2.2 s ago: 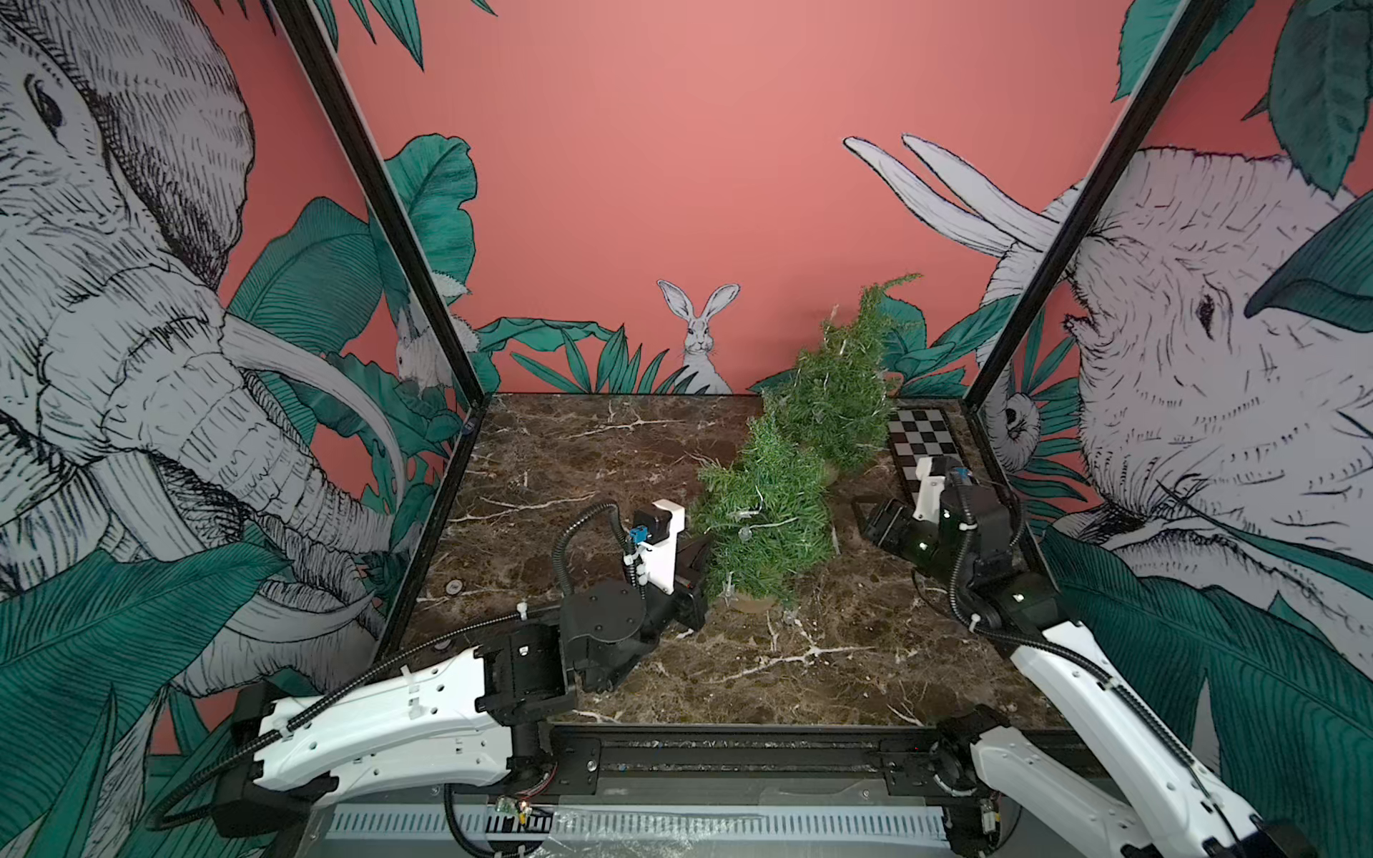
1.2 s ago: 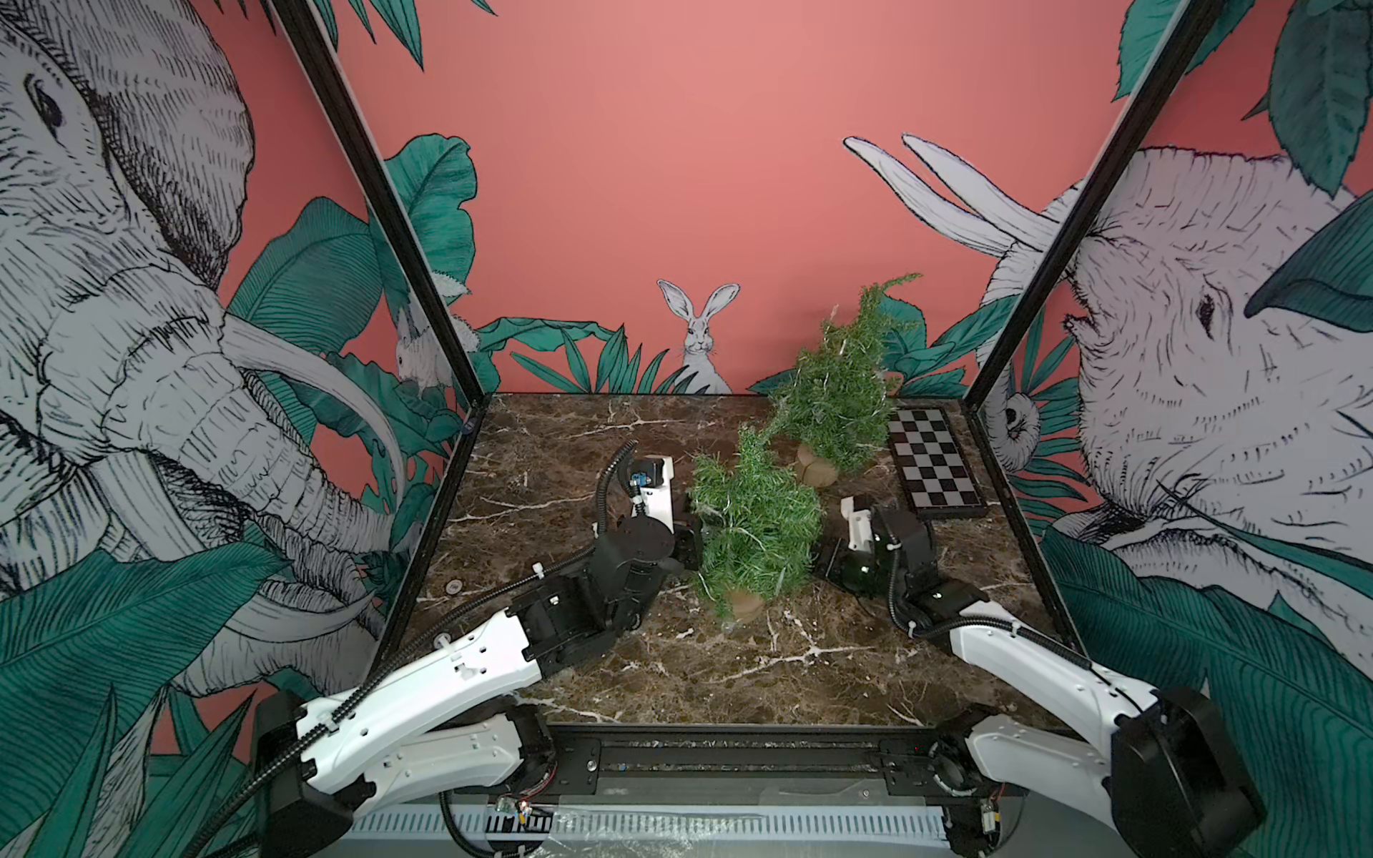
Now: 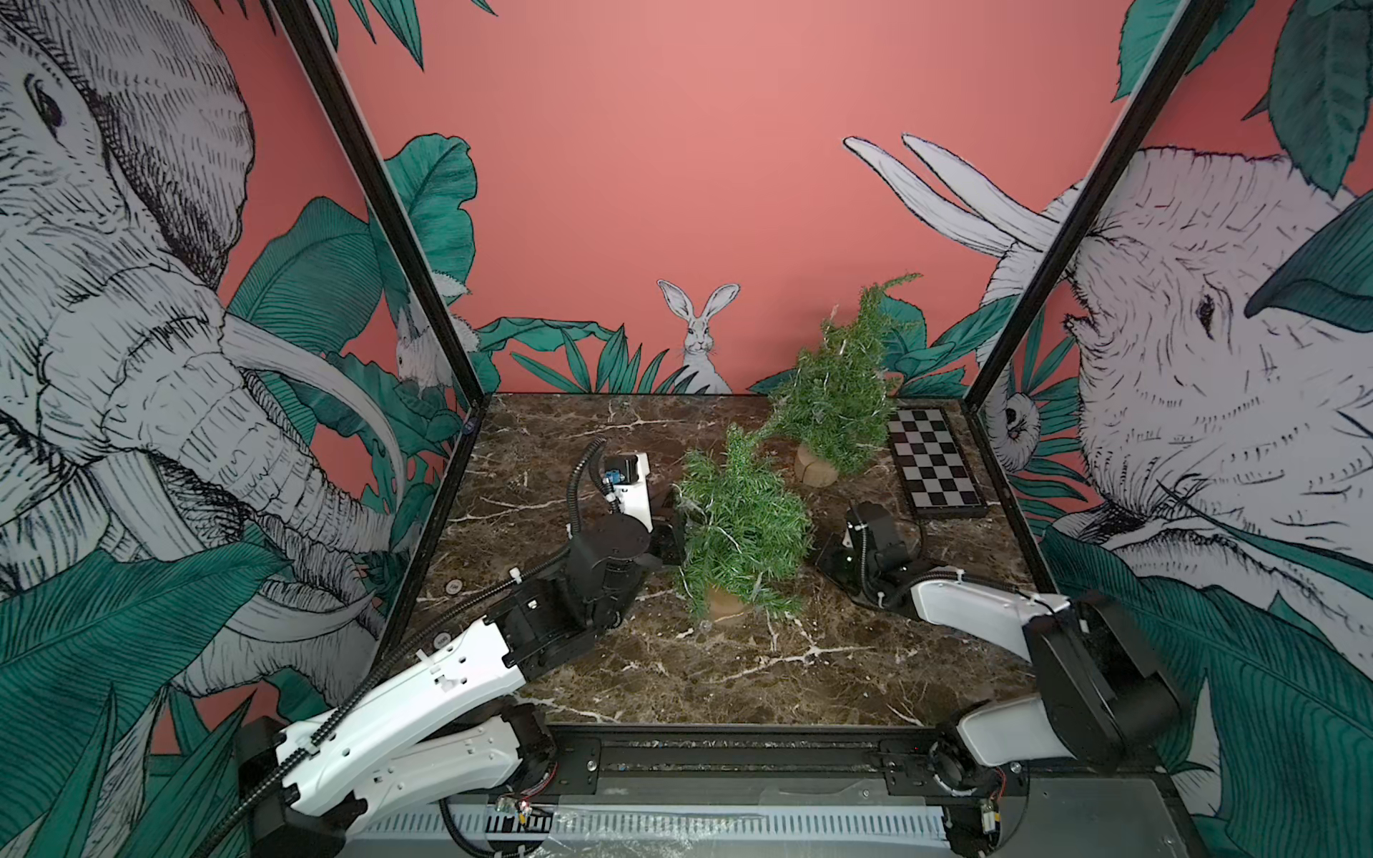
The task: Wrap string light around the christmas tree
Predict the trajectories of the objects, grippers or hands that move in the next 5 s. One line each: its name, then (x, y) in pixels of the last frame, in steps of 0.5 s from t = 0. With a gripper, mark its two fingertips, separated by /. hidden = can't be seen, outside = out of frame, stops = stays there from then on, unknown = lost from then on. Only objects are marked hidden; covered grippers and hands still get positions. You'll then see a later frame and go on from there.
right gripper: (807, 549)/(813, 566) (789, 556)/(794, 573) (785, 566)/(789, 581) (778, 569)/(782, 581) (773, 572)/(776, 578) (792, 552)/(794, 558) (817, 514)/(821, 516) (837, 488)/(844, 486) (842, 538)/(849, 534) (841, 550)/(847, 546) (832, 561)/(839, 557)

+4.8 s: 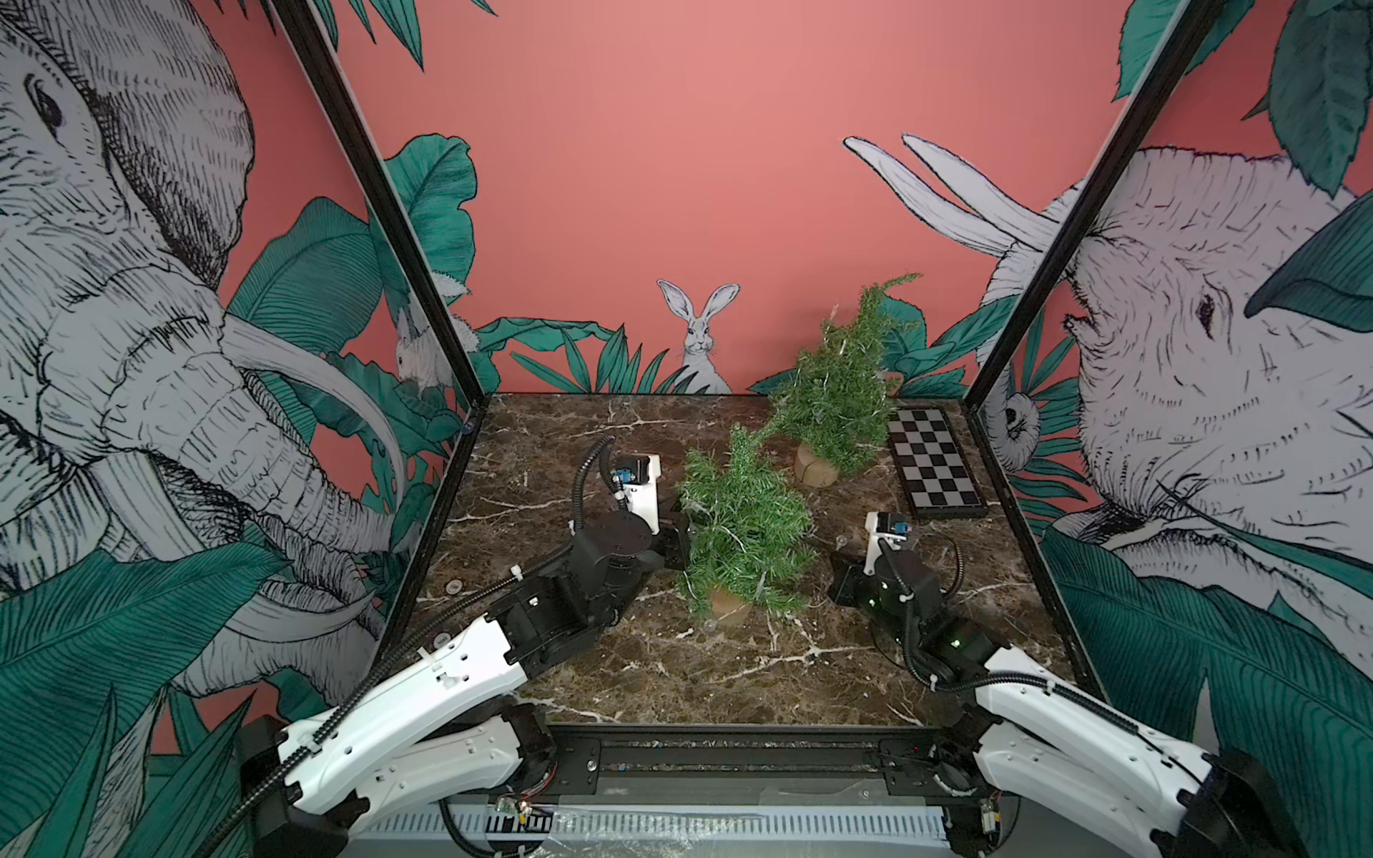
string light with battery box: (762, 543) (761, 540) (759, 536) (757, 532) (763, 534) (772, 531) (776, 524) (773, 514) (766, 506) stops
left gripper: (712, 523)/(719, 532) (712, 523)/(718, 532) (711, 523)/(717, 532) (708, 523)/(714, 532) (706, 523)/(712, 532) (704, 523)/(711, 532) (694, 510)/(707, 540) (676, 499)/(691, 535) (663, 463)/(678, 487) (760, 420)/(778, 430) (785, 386)/(801, 396)
right gripper: (832, 558)/(839, 553) (830, 548)/(837, 544) (825, 519)/(832, 515) (819, 498)/(826, 493) (847, 522)/(853, 518) (873, 504)/(879, 499) (864, 465)/(871, 461) (842, 422)/(848, 418) (829, 392)/(836, 388) (815, 383)/(821, 379) (800, 386)/(806, 381)

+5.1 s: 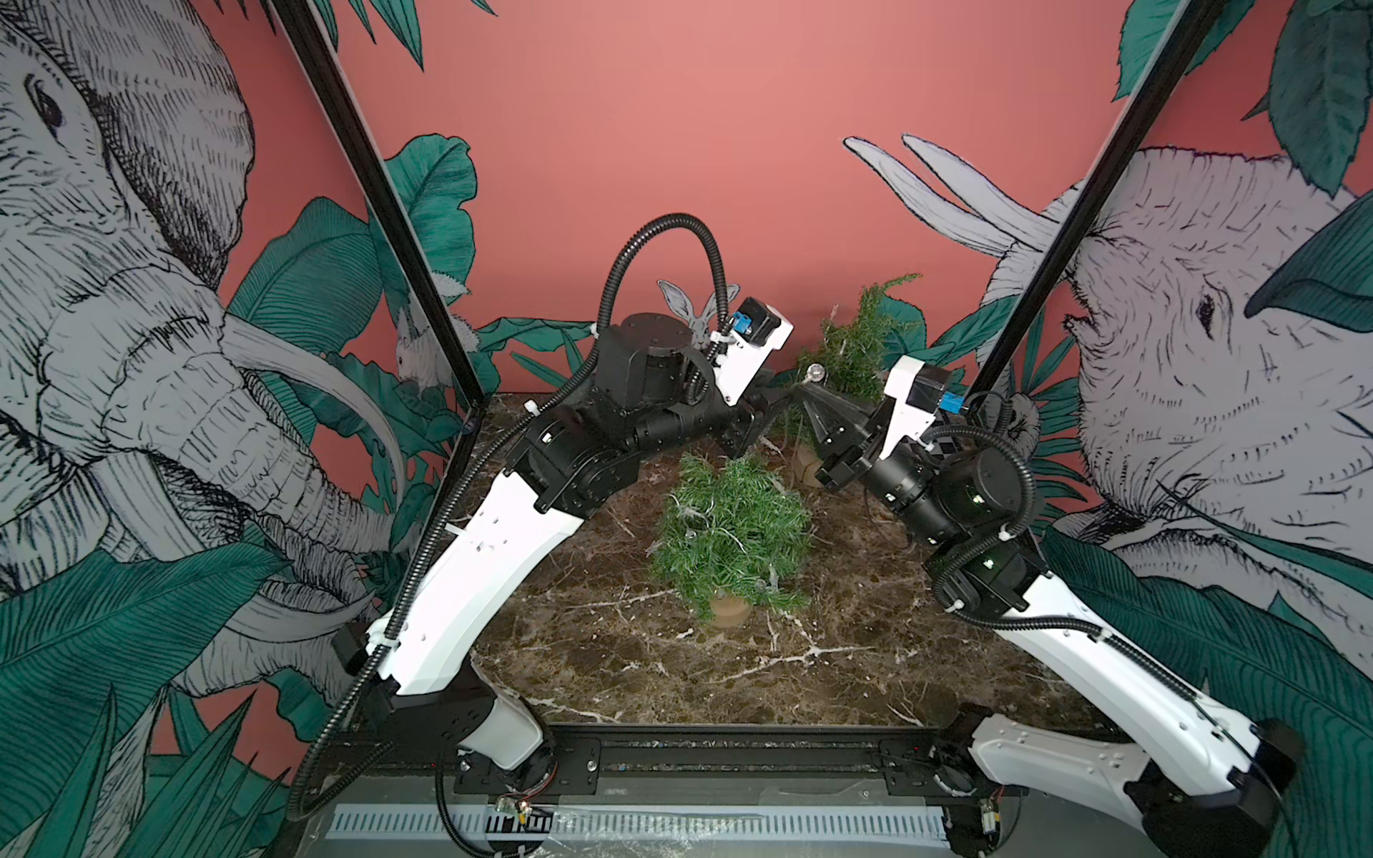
left gripper: (787, 382)/(802, 393) (787, 373)/(802, 384) (786, 374)/(801, 384) (785, 375)/(800, 384) (792, 387)/(807, 399) (797, 373)/(810, 383) (778, 373)/(788, 380) (750, 359)/(756, 365) (738, 351)/(742, 358) stops
right gripper: (798, 386)/(804, 382) (794, 384)/(800, 380) (793, 384)/(799, 380) (792, 384)/(798, 380) (805, 372)/(812, 368) (805, 369)/(812, 365) (787, 376)/(795, 372) (747, 398)/(759, 386) (744, 414)/(761, 394) (784, 414)/(809, 394) (755, 434)/(777, 423)

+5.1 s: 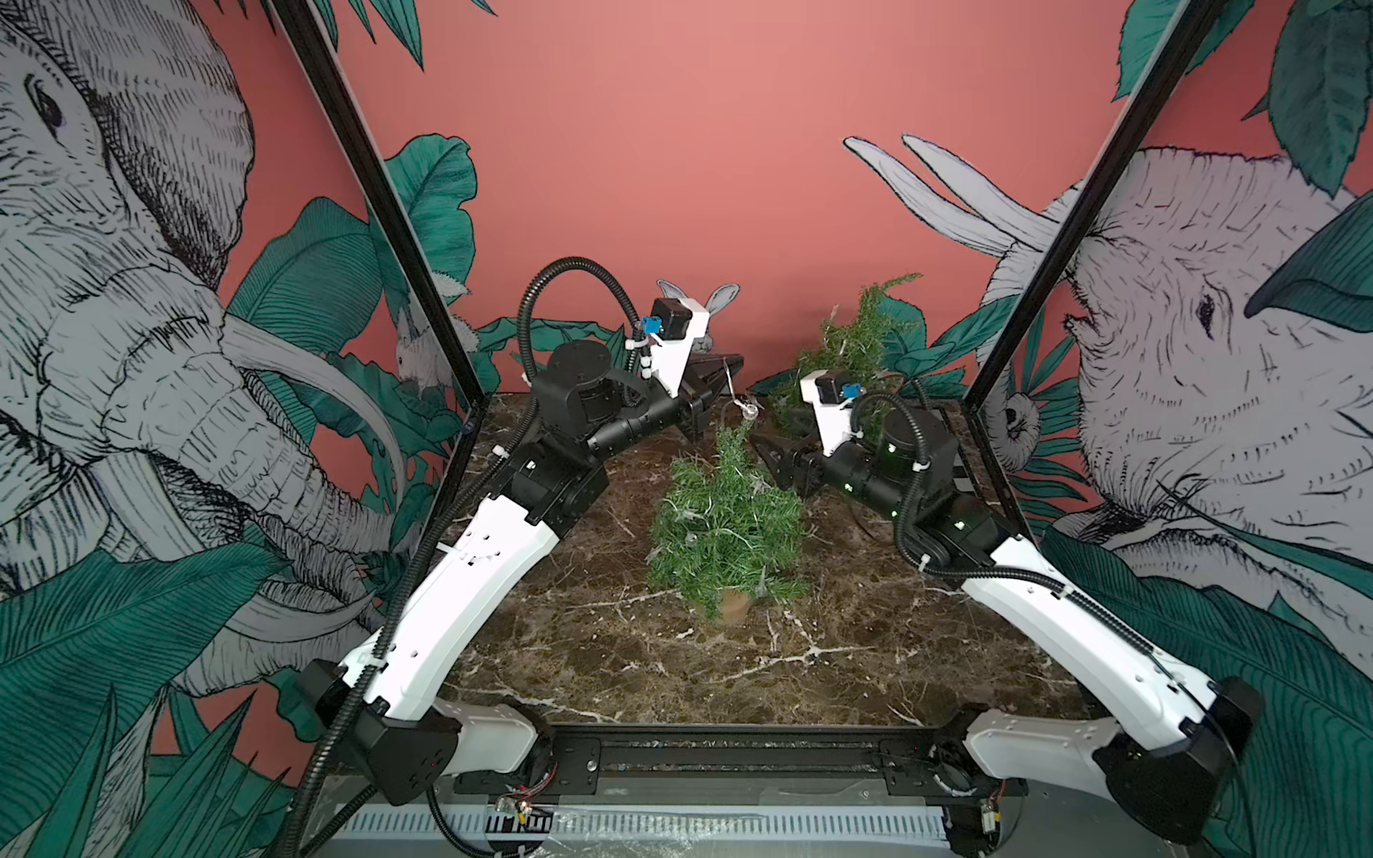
string light with battery box: (736, 500) (738, 498) (738, 498) (736, 495) (734, 493) (732, 491) (739, 503) (746, 516) (753, 528) (762, 535) (763, 539)
left gripper: (740, 356)/(744, 363) (747, 356)/(751, 363) (747, 356)/(751, 363) (731, 358)/(737, 365) (716, 360)/(722, 367) (701, 363)/(708, 369) (704, 387)/(705, 399) (707, 411)/(702, 429) (710, 435)/(699, 459) (723, 490)/(742, 516) (768, 541)/(790, 578)
right gripper: (749, 438)/(770, 429) (753, 418)/(770, 401) (762, 410)/(772, 397) (760, 401)/(771, 390) (759, 393)/(769, 384) (757, 384)/(768, 378) (774, 396)/(785, 388) (790, 408)/(802, 399) (807, 420)/(820, 410) (818, 421)/(830, 412) (817, 429)/(827, 420)

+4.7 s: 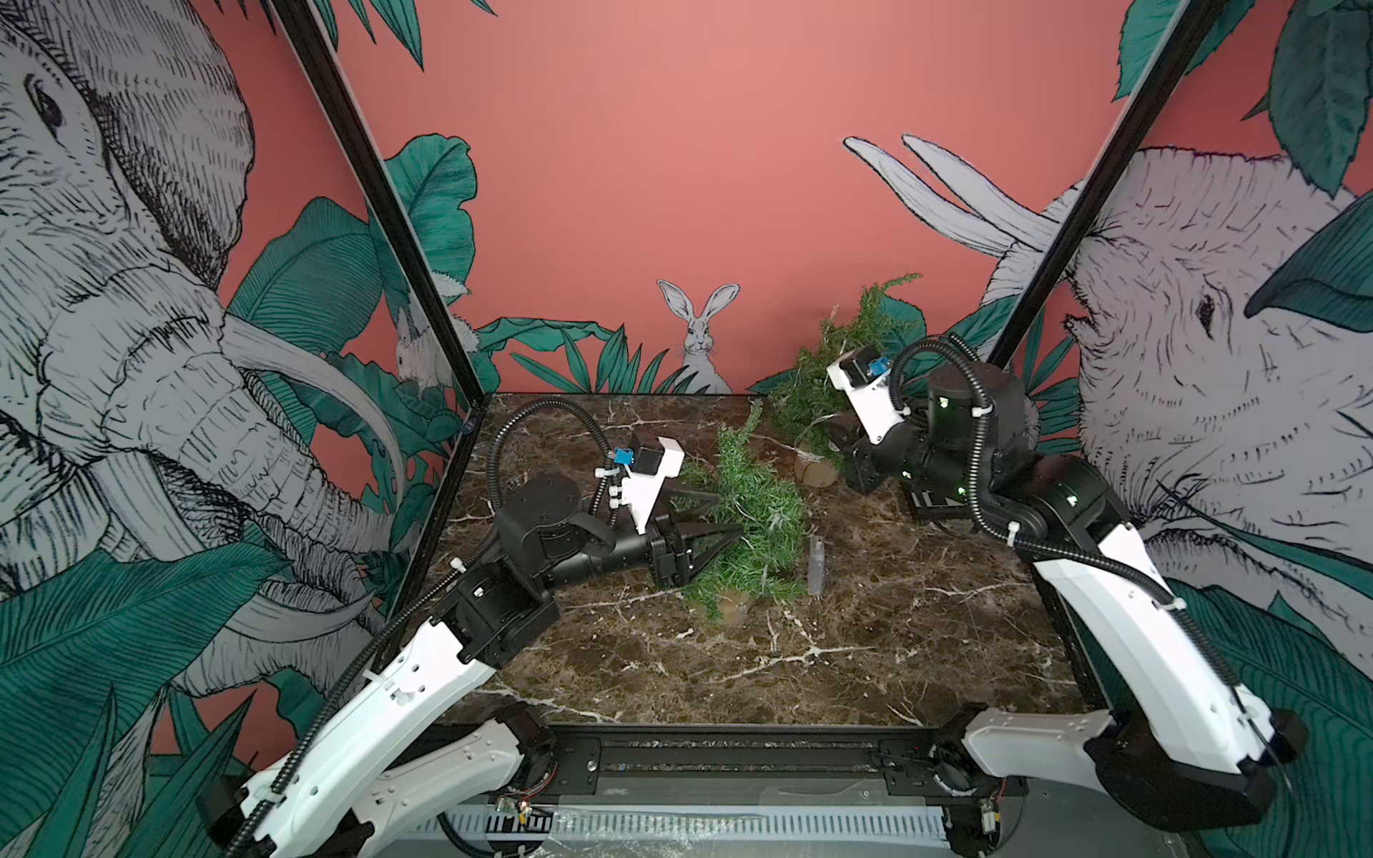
string light with battery box: (762, 541) (764, 538) (764, 540) (764, 542) (764, 543) (763, 543) (760, 544) (759, 548) (756, 551) (748, 552) (732, 553)
left gripper: (723, 500)/(744, 532) (798, 568)/(820, 609) (802, 584)/(822, 619) (806, 600)/(825, 629) (812, 591)/(840, 615) (815, 582)/(842, 600) (814, 577)/(834, 589) (812, 579)/(828, 586) (799, 580)/(815, 586) (768, 575)/(786, 584) (710, 579)/(728, 588)
right gripper: (815, 425)/(828, 416) (817, 431)/(826, 423) (820, 432)/(828, 425) (823, 433)/(830, 426) (821, 435)/(827, 428) (819, 437)/(825, 430) (818, 439)/(824, 432) (816, 439)/(823, 431) (805, 444)/(814, 432) (789, 456)/(802, 437) (787, 462)/(806, 434)

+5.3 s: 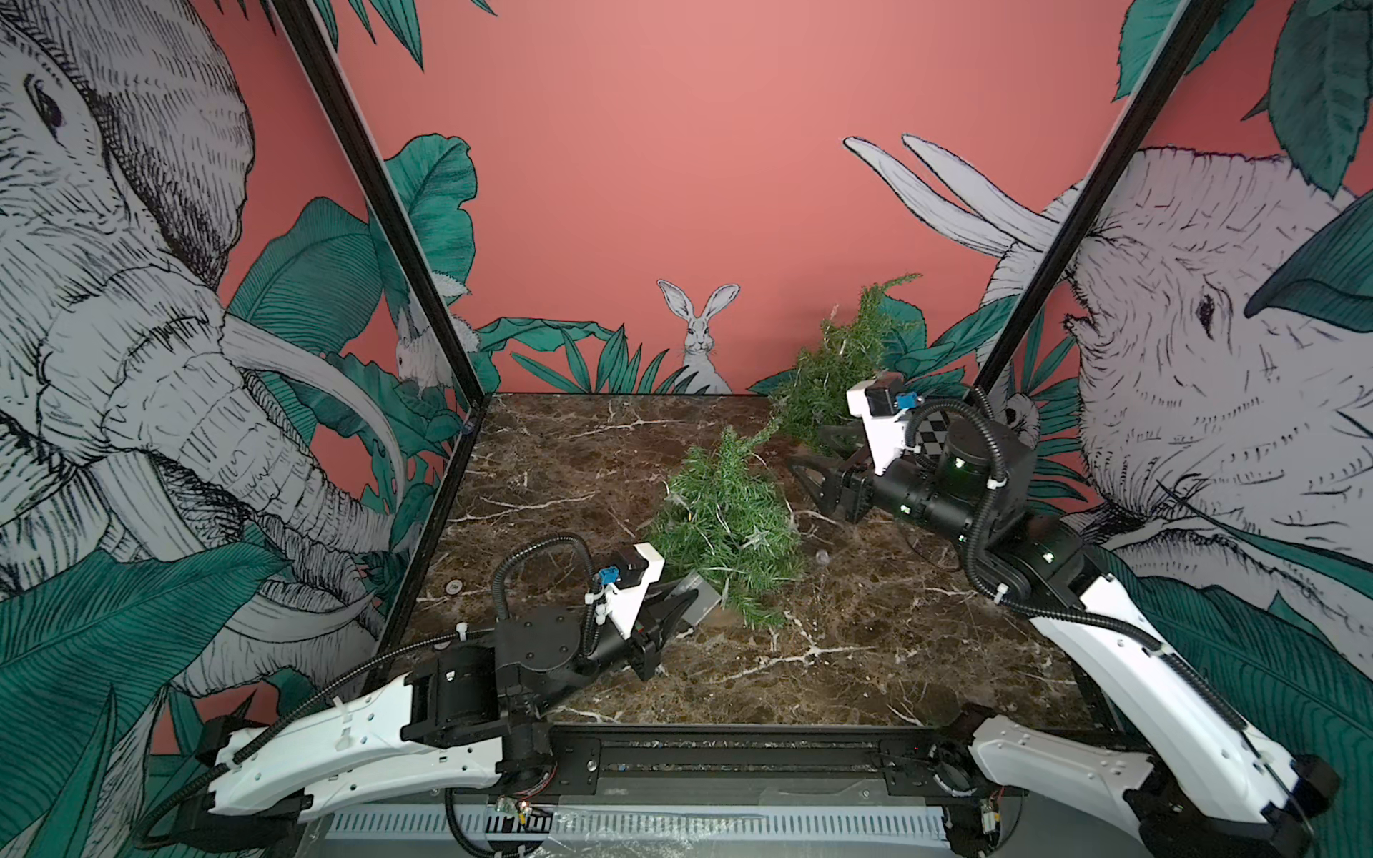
string light with battery box: (719, 553) (699, 547) (684, 530) (697, 504) (706, 490) (720, 485) (716, 486) (716, 495) (721, 521) stops
left gripper: (680, 583)/(699, 592) (633, 575)/(650, 581) (594, 521)/(609, 528) (639, 455)/(654, 461) (661, 419)/(677, 427) (703, 407)/(718, 420) (691, 402)/(713, 420) (659, 404)/(691, 426) (577, 440)/(613, 463) (491, 528)/(526, 526) (496, 536)/(530, 534)
right gripper: (787, 463)/(813, 431) (779, 474)/(807, 470) (781, 472)/(809, 470) (794, 474)/(820, 474) (792, 481)/(818, 480) (789, 489)/(815, 487) (783, 489)/(811, 487) (792, 487)/(819, 487) (835, 488)/(859, 495) (869, 528)/(895, 526) (880, 534)/(907, 532)

